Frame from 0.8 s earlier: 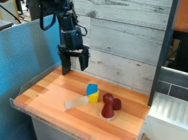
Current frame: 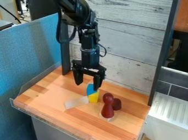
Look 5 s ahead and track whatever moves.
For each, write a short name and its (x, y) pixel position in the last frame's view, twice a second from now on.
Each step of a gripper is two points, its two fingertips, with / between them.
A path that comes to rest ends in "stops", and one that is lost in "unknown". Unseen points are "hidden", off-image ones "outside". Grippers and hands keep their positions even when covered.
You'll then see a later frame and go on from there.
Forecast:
dark red wooden pawn: (108, 106) (108, 106) (108, 106) (108, 106) (106, 101) (100, 89) (95, 76) (93, 72) (92, 73) (91, 76) (92, 77)
robot gripper: (78, 85)/(95, 91) (86, 89)/(104, 95) (94, 92)/(113, 100) (100, 96)/(116, 102) (100, 93)/(113, 97) (94, 81)/(106, 84) (88, 69)/(100, 72) (86, 65)/(97, 67) (85, 66)/(97, 68) (84, 70)/(96, 72) (85, 70)/(97, 73)

